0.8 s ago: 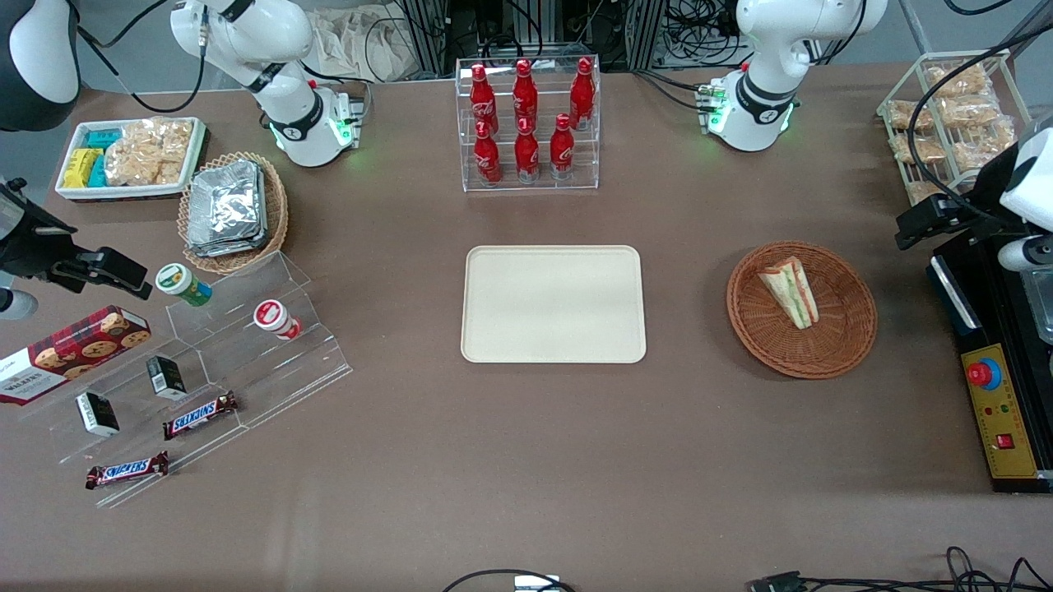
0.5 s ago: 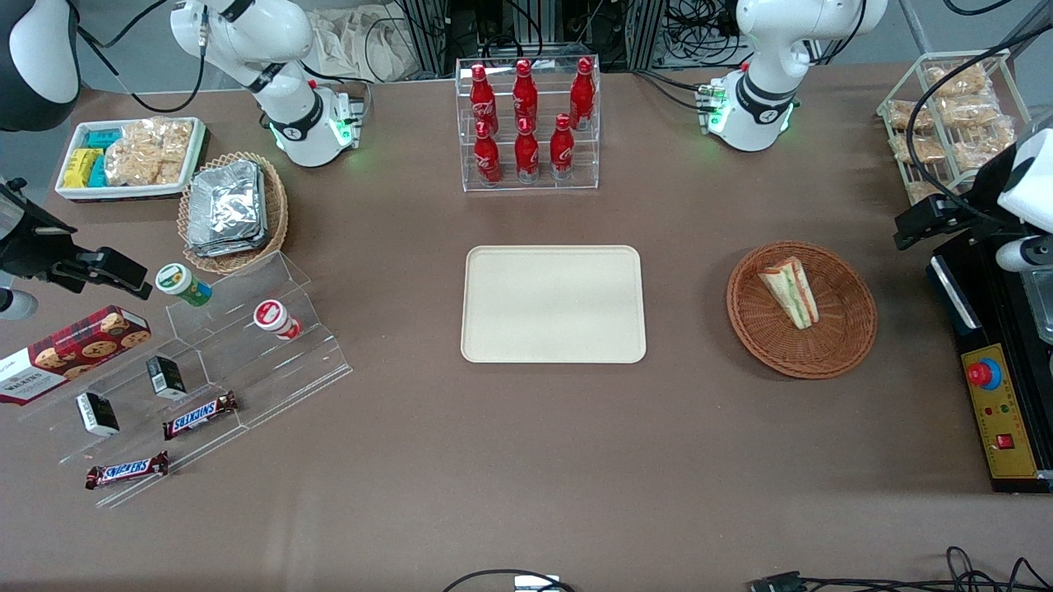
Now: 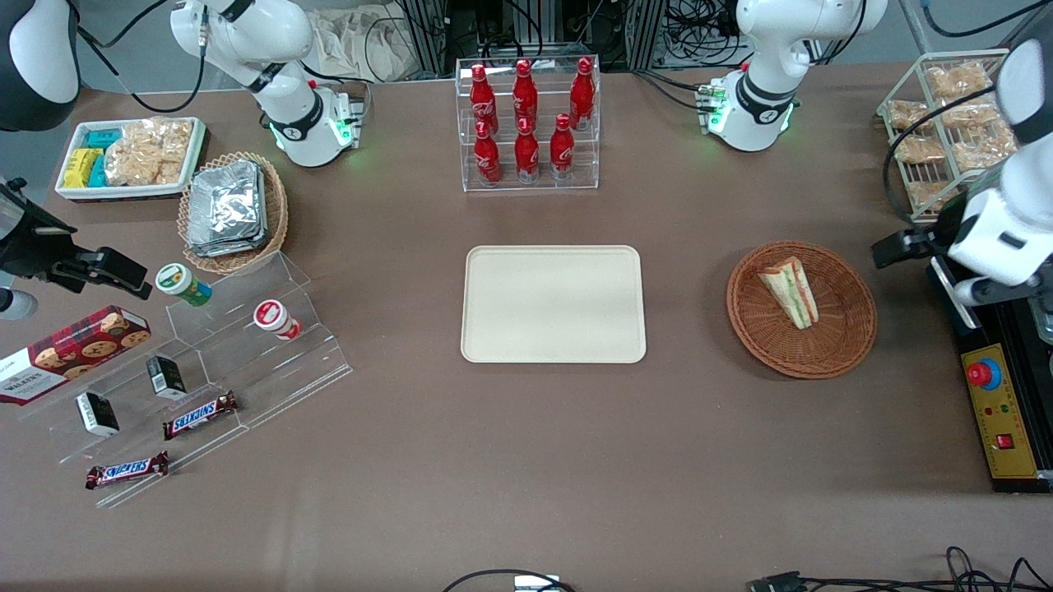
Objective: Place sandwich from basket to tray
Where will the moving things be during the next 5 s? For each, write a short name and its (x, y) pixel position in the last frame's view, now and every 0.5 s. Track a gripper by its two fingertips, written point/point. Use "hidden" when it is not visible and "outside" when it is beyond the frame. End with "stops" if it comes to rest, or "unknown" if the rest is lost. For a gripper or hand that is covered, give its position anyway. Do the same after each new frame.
wrapped triangular sandwich: (790, 291) (790, 291) (790, 291) (790, 291) (786, 291) (801, 279) (804, 258) (720, 255) (622, 267) (616, 291) (620, 307)
gripper: (880, 262)/(944, 249) (813, 292)/(860, 274) (786, 293)/(826, 273) (777, 300)/(813, 280) (776, 295)/(793, 285) (780, 277)/(789, 273) (853, 236)/(864, 233) (670, 214)/(681, 212) (611, 243)/(621, 243) (606, 269)/(614, 269) (613, 292)/(621, 292)

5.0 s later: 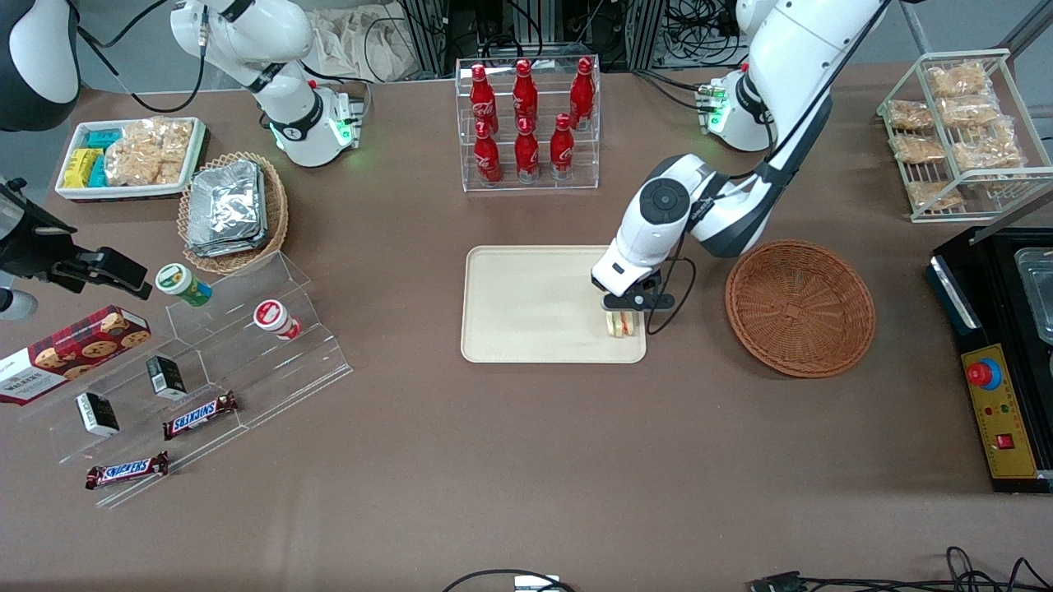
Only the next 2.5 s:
gripper: (613, 292)/(621, 292) (605, 297)/(639, 296) (632, 268)/(685, 261) (735, 260)/(802, 259) (835, 282)/(905, 276) (832, 272)/(897, 262)

